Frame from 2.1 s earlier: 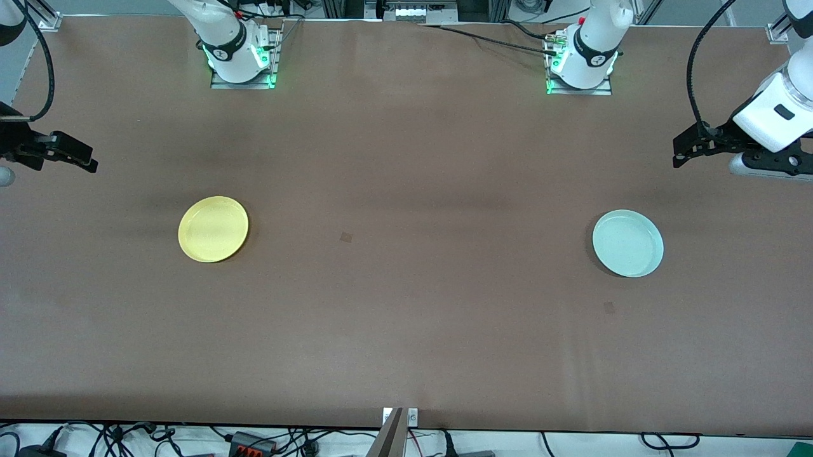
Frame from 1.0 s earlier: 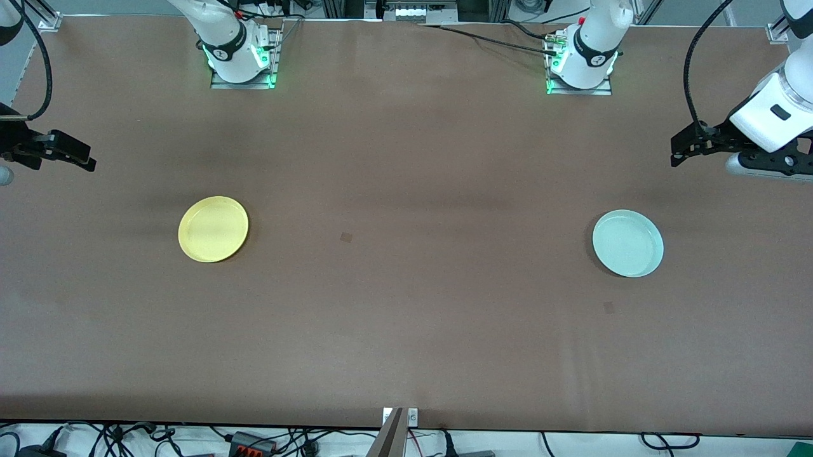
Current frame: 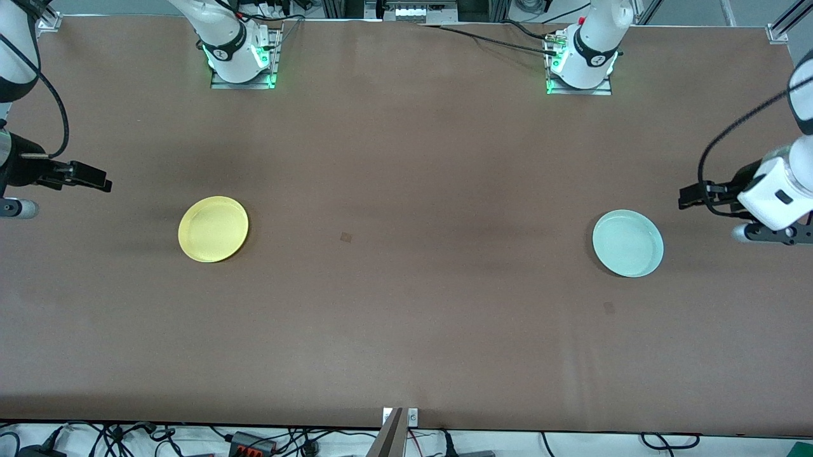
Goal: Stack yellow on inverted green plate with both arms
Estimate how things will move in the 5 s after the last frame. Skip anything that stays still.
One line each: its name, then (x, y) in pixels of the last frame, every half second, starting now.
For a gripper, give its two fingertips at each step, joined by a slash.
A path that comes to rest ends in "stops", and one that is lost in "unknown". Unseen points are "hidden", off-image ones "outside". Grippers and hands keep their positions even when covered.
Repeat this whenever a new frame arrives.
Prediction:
yellow plate: (213, 228) (213, 228) (213, 228) (213, 228) (213, 228) (213, 228) (213, 228) (213, 228) (217, 232) (221, 237) (230, 240)
pale green plate: (628, 242) (628, 242) (628, 242) (628, 242) (629, 244) (636, 252) (623, 255) (573, 247) (543, 240) (515, 233) (493, 228)
robot's left gripper: (682, 205)/(729, 207) (679, 231)/(719, 237) (662, 247)/(692, 263) (654, 254)/(667, 264) (655, 259)/(657, 260) (672, 270)/(673, 271) (683, 278)/(684, 279) (617, 258)/(619, 258) (568, 236)/(569, 237) (524, 216)/(525, 216) (507, 213)/(509, 213)
robot's right gripper: (62, 185)/(107, 187) (84, 202)/(124, 205) (113, 219)/(148, 223) (141, 223)/(173, 227) (153, 222)/(184, 226) (169, 226)/(192, 229) (181, 225)/(186, 225) (183, 224)/(184, 224) (167, 227)/(167, 227) (167, 231)/(168, 231) (193, 234)/(194, 234)

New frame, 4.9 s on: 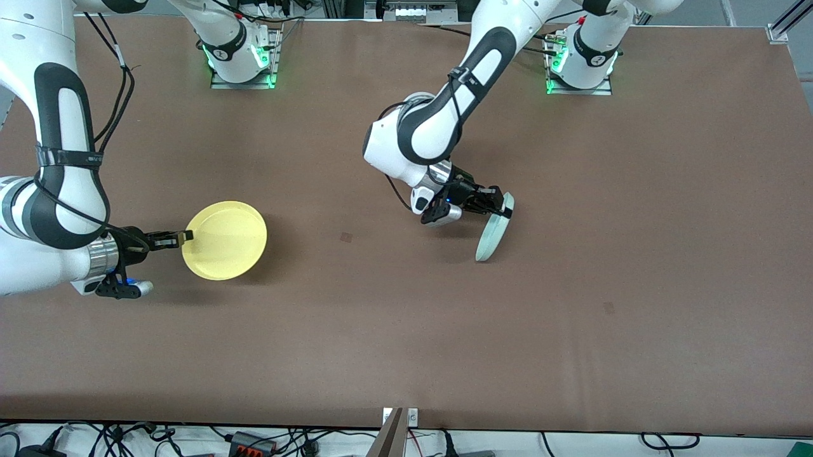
yellow plate: (224, 240) (246, 239) (258, 237) (261, 235) (315, 225) (384, 229) (430, 233) (444, 237) stops
pale green plate: (494, 227) (484, 230) (451, 236) (449, 245) stops
robot's left gripper: (510, 215)/(510, 215) (479, 219)/(493, 216) (424, 232)/(458, 229) (415, 242)/(451, 238) (489, 249)/(532, 246) (545, 230)/(592, 226) (580, 199)/(627, 200) (633, 183)/(682, 187) (664, 153)/(719, 158) (675, 161)/(728, 163) (685, 176)/(735, 176)
robot's right gripper: (188, 234)/(189, 234) (215, 232)/(216, 232) (222, 230)/(222, 230) (226, 228)/(227, 228) (277, 223)/(278, 223) (348, 225)/(349, 225) (396, 225)/(397, 225) (412, 226)/(413, 226) (415, 228)/(416, 228) (416, 228)/(418, 228) (398, 229)/(422, 233)

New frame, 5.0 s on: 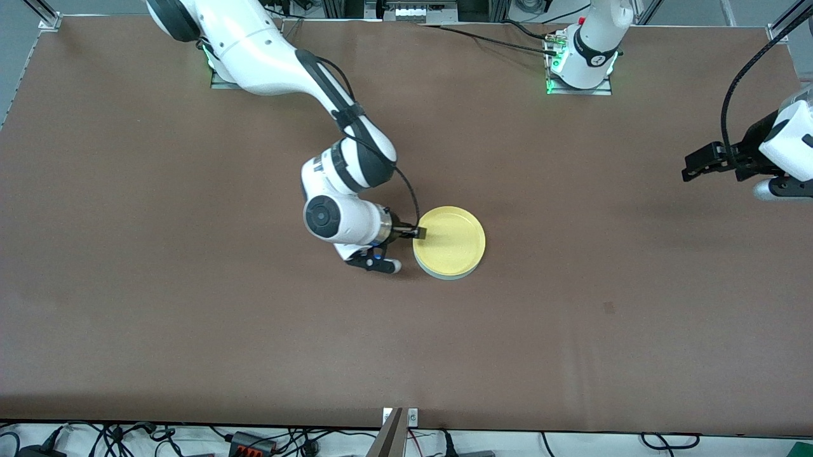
robot's left gripper: (685, 177)/(735, 177) (679, 175)/(729, 176) (679, 160)/(731, 163) stops
robot's right gripper: (395, 229)/(420, 233) (280, 250)/(317, 256) (174, 257)/(215, 264) (112, 253)/(157, 261) (26, 222)/(74, 230) (15, 206)/(67, 211) (29, 193)/(80, 197) (45, 170)/(94, 174) (48, 163)/(97, 166) stops

